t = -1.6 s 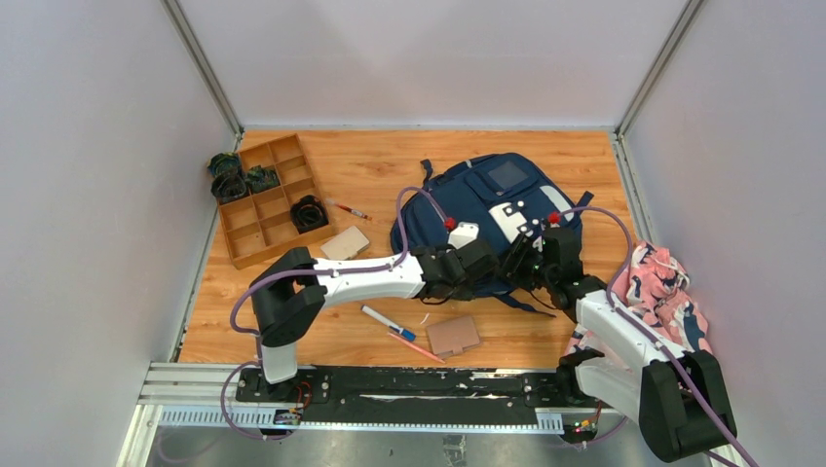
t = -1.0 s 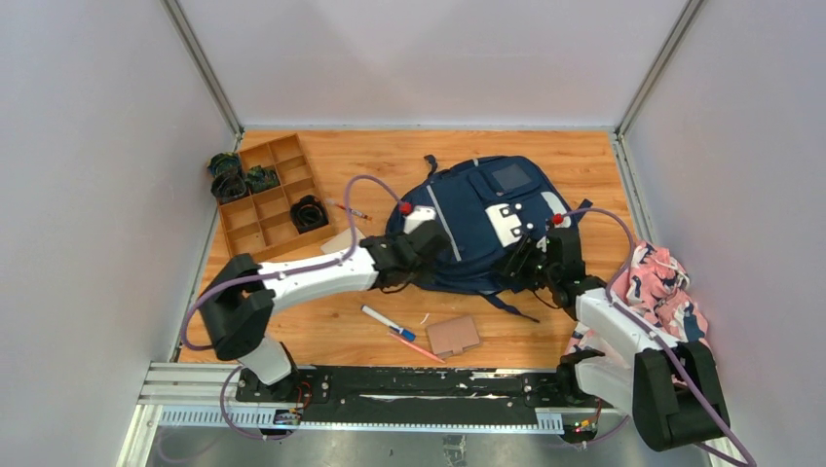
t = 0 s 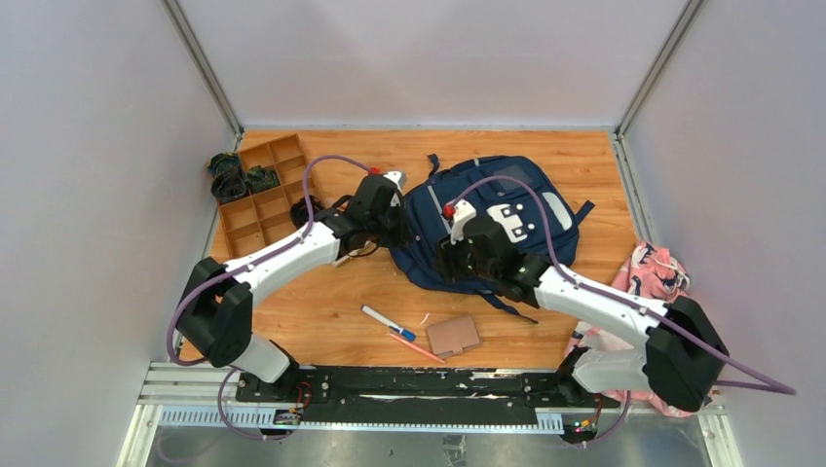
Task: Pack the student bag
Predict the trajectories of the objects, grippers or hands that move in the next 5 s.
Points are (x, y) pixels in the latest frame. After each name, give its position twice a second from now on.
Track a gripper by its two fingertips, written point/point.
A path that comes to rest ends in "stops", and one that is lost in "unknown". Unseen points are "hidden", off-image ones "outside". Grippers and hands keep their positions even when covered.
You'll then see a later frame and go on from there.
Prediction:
navy blue backpack: (487, 226) (487, 229) (488, 232) (497, 239) (505, 247) (506, 248) (510, 243) stops
robot's left gripper: (411, 239)/(411, 239) (412, 237)/(412, 237) (404, 223)/(404, 223) (419, 203)/(420, 203) (433, 203)/(433, 203) (419, 155)/(419, 154) (424, 248)/(442, 256) (439, 313)/(452, 338) (449, 320)/(457, 351) (452, 317)/(461, 346) (456, 319)/(456, 320)
robot's right gripper: (433, 265)/(447, 257) (425, 249)/(435, 244) (446, 251)/(446, 251) (455, 262)/(455, 262) (464, 264)/(464, 264) (469, 251)/(469, 251) (478, 222)/(478, 222) stops

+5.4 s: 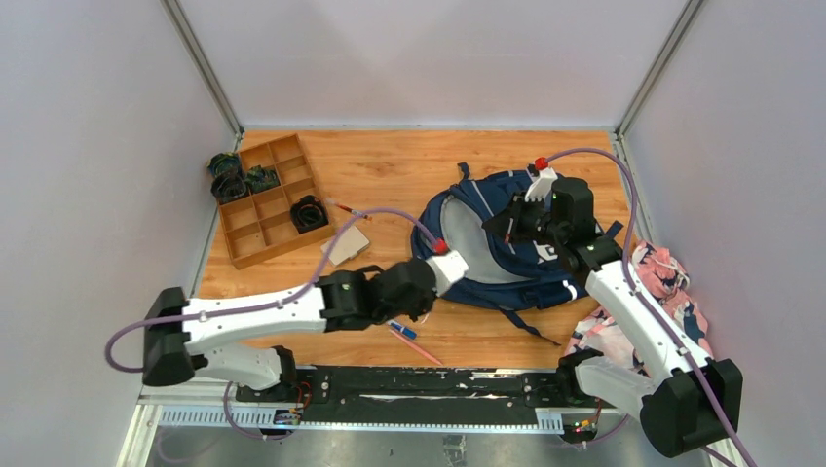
pinkish brown wallet: hidden (421, 253) (458, 236) (471, 232) hidden hidden (488, 239) stops
robot's left gripper: (430, 289)/(430, 289) (419, 241)/(419, 241) (463, 220)/(463, 219) (461, 222)/(461, 221) (478, 219)/(478, 218) (487, 227)/(496, 217) (468, 228)/(491, 216) (426, 236)/(459, 236) (356, 240)/(388, 259) (343, 239)/(366, 260) (346, 241)/(354, 247)
robot's right gripper: (486, 223)/(486, 223) (487, 223)/(487, 223) (489, 219)/(489, 219) (492, 216)/(492, 216) (485, 210)/(485, 210) (476, 206)/(476, 206) stops

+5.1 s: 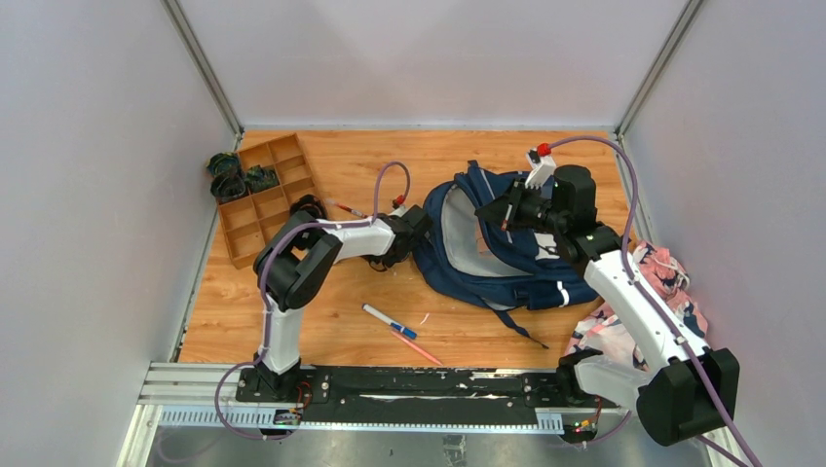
robot's left gripper: (349, 244)/(351, 245) (353, 230)/(353, 230) (429, 240)/(429, 240) (469, 218)/(469, 218) (500, 232)/(510, 222) (479, 246)/(497, 240) (439, 272)/(462, 279) (364, 261)/(399, 265) (388, 232)/(422, 236) (418, 224)/(443, 225) (428, 231)/(432, 231)
robot's right gripper: (476, 212)/(476, 212) (479, 213)/(479, 213) (479, 214)/(479, 214) (482, 213)/(482, 213) (483, 212)/(483, 212) (483, 215)/(483, 215) (482, 221)/(482, 221) (476, 237)/(476, 237) (494, 267)/(518, 263) (537, 277)/(561, 284) (507, 289)/(526, 294)

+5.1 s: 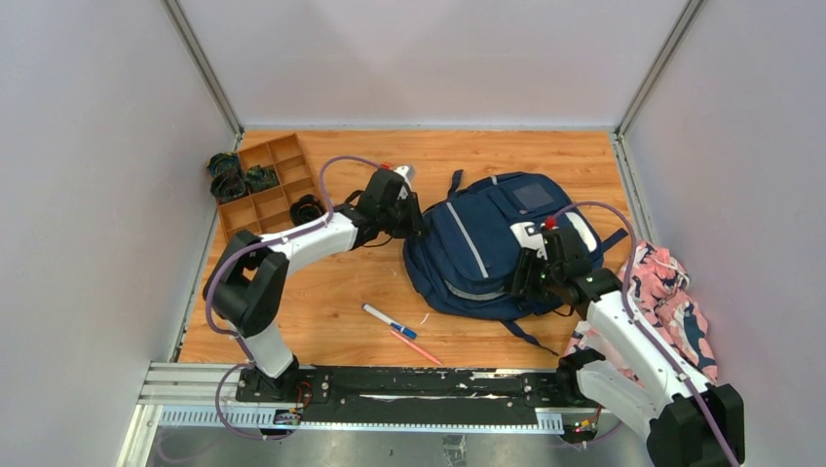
navy blue backpack: (499, 245) (480, 243) (478, 244) (477, 246) (476, 248) (476, 248) (471, 239) stops
robot's left gripper: (426, 232)/(430, 232) (407, 231)/(410, 231) (405, 233)/(406, 233) (386, 244)/(397, 243) (372, 246)/(391, 245) (403, 253)/(403, 253) (405, 252)/(405, 252) (406, 255)/(406, 255) (406, 255)/(407, 255) (404, 255)/(404, 255) (392, 257)/(404, 256)
robot's right gripper: (505, 287)/(523, 292) (497, 258)/(520, 259) (457, 268)/(479, 259) (445, 275)/(466, 264) (467, 287)/(490, 276) (489, 298)/(514, 290) (504, 270)/(523, 270) (451, 257)/(474, 243) (432, 253)/(446, 241) (444, 233)/(444, 233) (449, 221)/(449, 221)

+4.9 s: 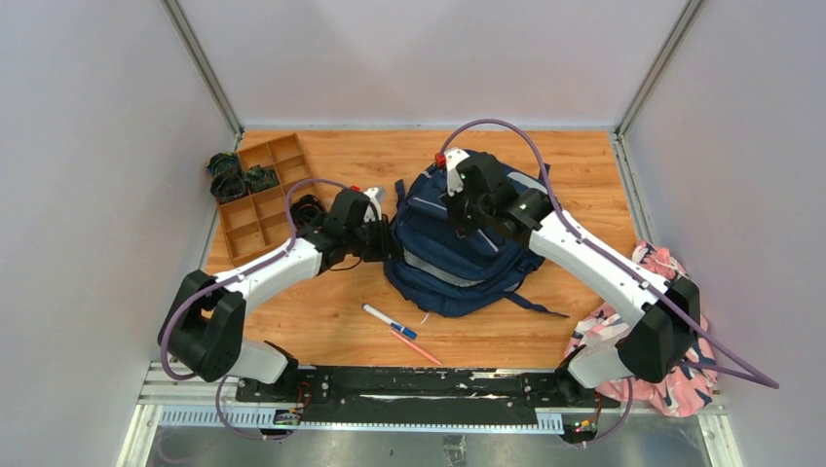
white marker with blue cap: (388, 321) (388, 321) (388, 321) (391, 319) (398, 315) (399, 314) (397, 311) (395, 289) (414, 274) (435, 253) hidden
salmon orange pen: (416, 346) (416, 346) (416, 346) (416, 346) (416, 346) (416, 349) (409, 358) stops
robot's left gripper: (399, 256)/(402, 255) (361, 264)/(382, 260) (360, 317)/(383, 308) (383, 313)/(403, 305) (381, 311)/(401, 303) (390, 310)/(400, 306) (394, 306)/(396, 305) (388, 276)/(389, 275) (414, 263)/(415, 262) (439, 238)/(439, 237) (437, 241)/(450, 227)

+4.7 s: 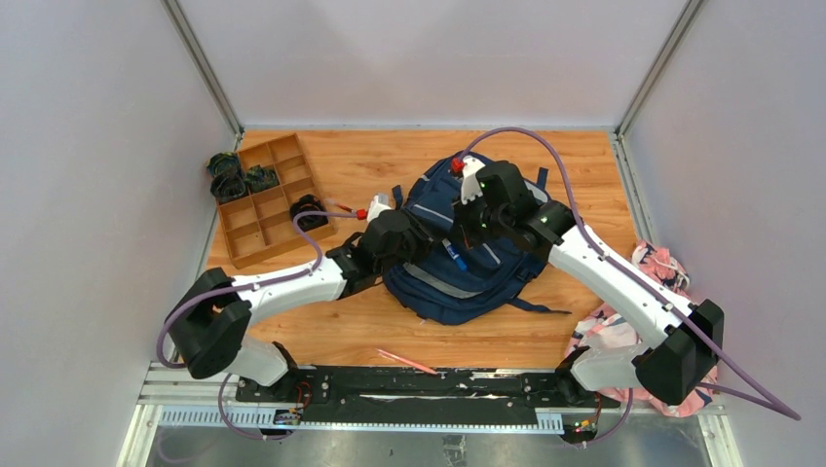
salmon orange pen: (407, 361) (407, 361) (407, 361) (407, 361) (407, 361) (407, 361) (407, 361) (407, 361) (405, 359) (398, 345) (397, 319)
robot's left gripper: (439, 239)/(447, 230) (437, 232)/(441, 228) (409, 283)/(418, 283) (395, 323)/(410, 346) (396, 310)/(420, 321) (386, 333)/(414, 319) (392, 345)/(418, 329) (393, 357)/(418, 340) (393, 360)/(413, 346) (402, 351)/(402, 351) (391, 298)/(391, 298)

